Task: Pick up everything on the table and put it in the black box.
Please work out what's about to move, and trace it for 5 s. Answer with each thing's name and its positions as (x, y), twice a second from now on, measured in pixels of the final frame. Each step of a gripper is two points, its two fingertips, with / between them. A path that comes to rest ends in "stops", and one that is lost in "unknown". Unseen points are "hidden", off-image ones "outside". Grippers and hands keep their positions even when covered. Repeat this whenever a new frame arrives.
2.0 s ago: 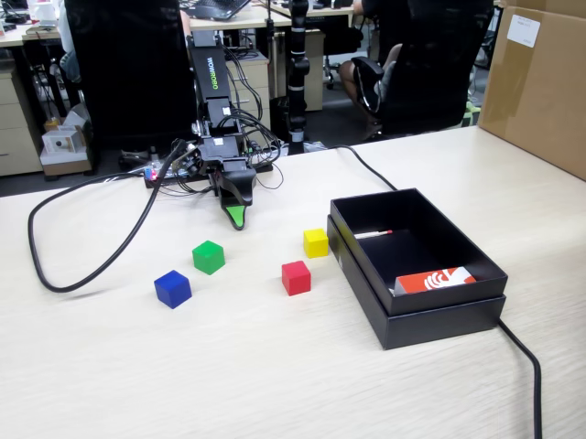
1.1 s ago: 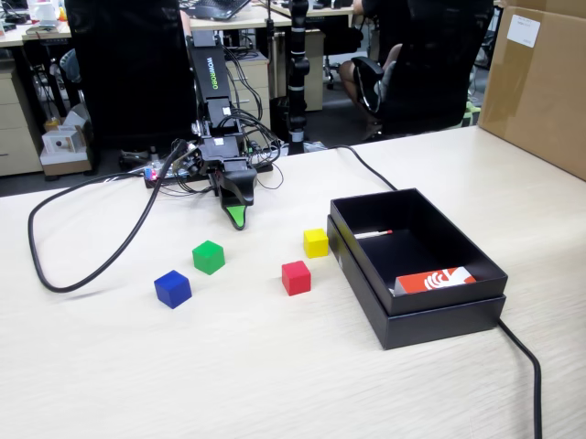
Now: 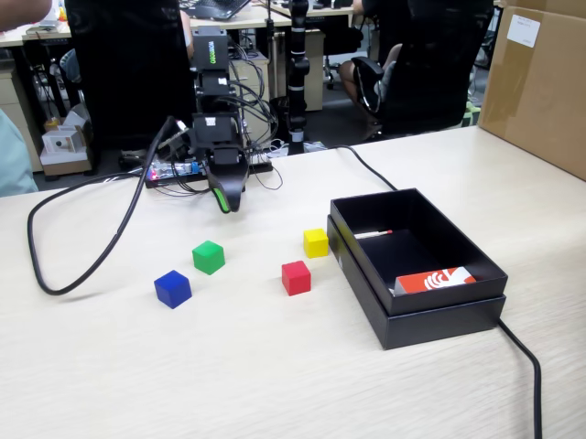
green cube: (209, 257) (209, 257) (209, 257) (233, 223) (323, 157) (351, 170) (356, 197) (353, 220) (351, 238) stops
blue cube: (173, 289) (173, 289) (173, 289) (173, 289) (173, 289) (173, 289) (173, 289) (175, 287) (178, 284) (184, 279) (219, 254)
black robot gripper: (226, 212)/(234, 210) (201, 227)/(219, 233) (201, 247)/(219, 259) (224, 216)/(238, 229) (309, 159)/(330, 163) (335, 172)/(359, 175) (342, 197)/(364, 203) (344, 206)/(362, 210) (309, 207)/(325, 206) (240, 206)/(255, 212) (250, 209)/(265, 215)

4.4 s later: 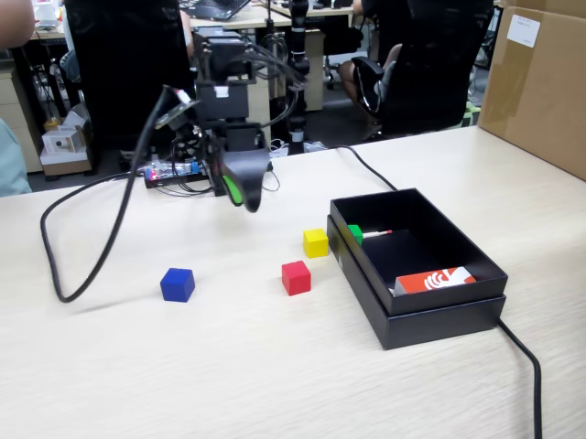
blue cube: (178, 284) (212, 259) (246, 234) (280, 209) (376, 225) (377, 250) stops
red cube: (296, 278) (296, 278) (296, 278) (296, 278) (296, 278) (296, 278) (296, 278) (296, 278) (294, 274) (346, 237) (378, 221)
black robot gripper: (238, 205)/(253, 211) (248, 209)/(263, 214) (258, 212)/(273, 217) (268, 216)/(284, 219) (363, 225)/(385, 233) (363, 244)/(385, 254) (308, 204)/(338, 201) (275, 255)/(300, 276) (285, 271)/(295, 285) (334, 234)/(352, 245) (365, 217)/(386, 228)

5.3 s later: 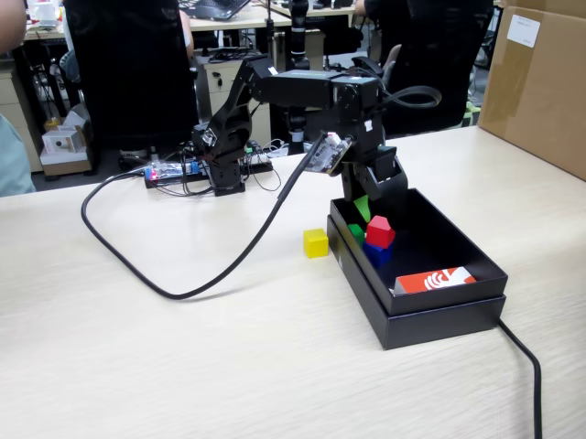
red cube: (380, 231) (381, 232) (382, 232) (382, 232) (382, 232) (382, 232) (388, 234) (400, 240) (410, 249) (420, 258) (422, 260)
yellow cube: (316, 243) (316, 243) (316, 243) (316, 242) (323, 210) (343, 182) (362, 216) (370, 226) (374, 229) (377, 233) (378, 233)
black robot gripper: (368, 223)/(398, 218) (315, 213)/(340, 219) (291, 217)/(311, 233) (304, 235)/(319, 254) (313, 215)/(325, 225) (331, 189)/(350, 196) (347, 213)/(367, 227) (332, 218)/(351, 224) (289, 217)/(300, 215) (246, 217)/(249, 206) (239, 224)/(242, 204)

